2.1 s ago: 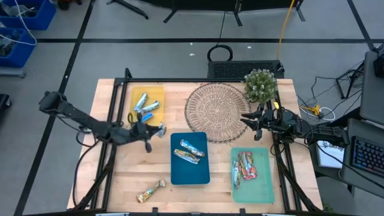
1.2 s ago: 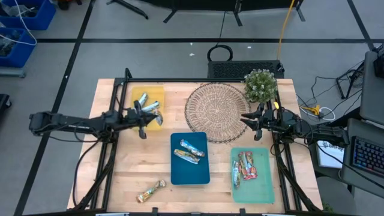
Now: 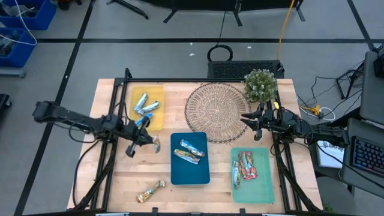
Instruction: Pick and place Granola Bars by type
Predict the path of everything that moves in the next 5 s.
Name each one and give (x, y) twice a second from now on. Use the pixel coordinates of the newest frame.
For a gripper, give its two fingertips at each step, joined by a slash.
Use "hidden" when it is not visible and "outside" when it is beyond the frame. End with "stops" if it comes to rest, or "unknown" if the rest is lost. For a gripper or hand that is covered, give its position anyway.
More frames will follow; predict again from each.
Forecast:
silver-white granola bar: (157, 144) (174, 152) (181, 159) (187, 165) (196, 167) (190, 168) stops
gold-orange granola bar: (151, 191) (151, 191) (151, 191) (151, 191) (151, 191) (151, 191) (151, 191) (151, 191) (147, 190) (145, 189) (143, 182)
robot's left gripper: (157, 142)/(157, 142) (175, 149)/(175, 149) (189, 157)/(189, 157) (188, 166)/(188, 166) (192, 165)/(191, 168) (178, 165)/(175, 172) (159, 177)/(160, 183) (157, 188)/(160, 194) (153, 186)/(157, 192) (146, 177)/(151, 182) (141, 167)/(146, 172)

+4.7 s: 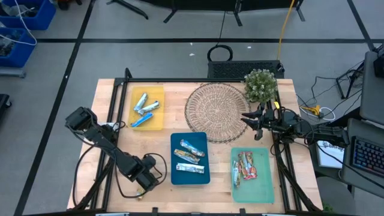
gold-orange granola bar: (144, 187) (143, 179) (140, 173) (133, 179) (133, 179) (133, 179) hidden hidden hidden hidden hidden
robot's left gripper: (144, 173)/(149, 178) (143, 164)/(147, 169) (141, 154)/(146, 159) (133, 163)/(138, 167) (129, 174)/(135, 178) (126, 177)/(133, 179) (129, 178)/(136, 179) (128, 178)/(135, 178) (128, 178)/(135, 179) (132, 175)/(139, 177) (137, 174)/(138, 174)

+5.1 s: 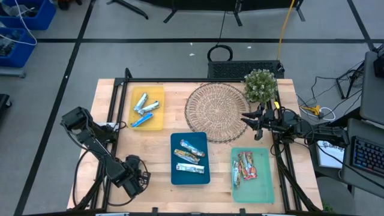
gold-orange granola bar: hidden hidden (167, 152) (183, 145) (189, 144) (191, 145) (190, 150) (189, 151) (191, 153) stops
robot's left gripper: (138, 174)/(138, 174) (147, 167)/(147, 168) (164, 159)/(164, 159) (185, 148)/(186, 148) (194, 145)/(194, 145) (193, 146)/(193, 146) (191, 152)/(191, 152) (190, 153)/(190, 153) (192, 152)/(192, 155) (193, 149)/(194, 157) (181, 141)/(182, 151)

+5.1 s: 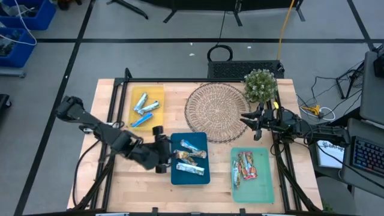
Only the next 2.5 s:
robot's left gripper: (178, 141)/(179, 152) (162, 132)/(165, 141) (156, 130)/(157, 139) (153, 130)/(153, 138) (152, 131)/(151, 139) (151, 131)/(150, 140)

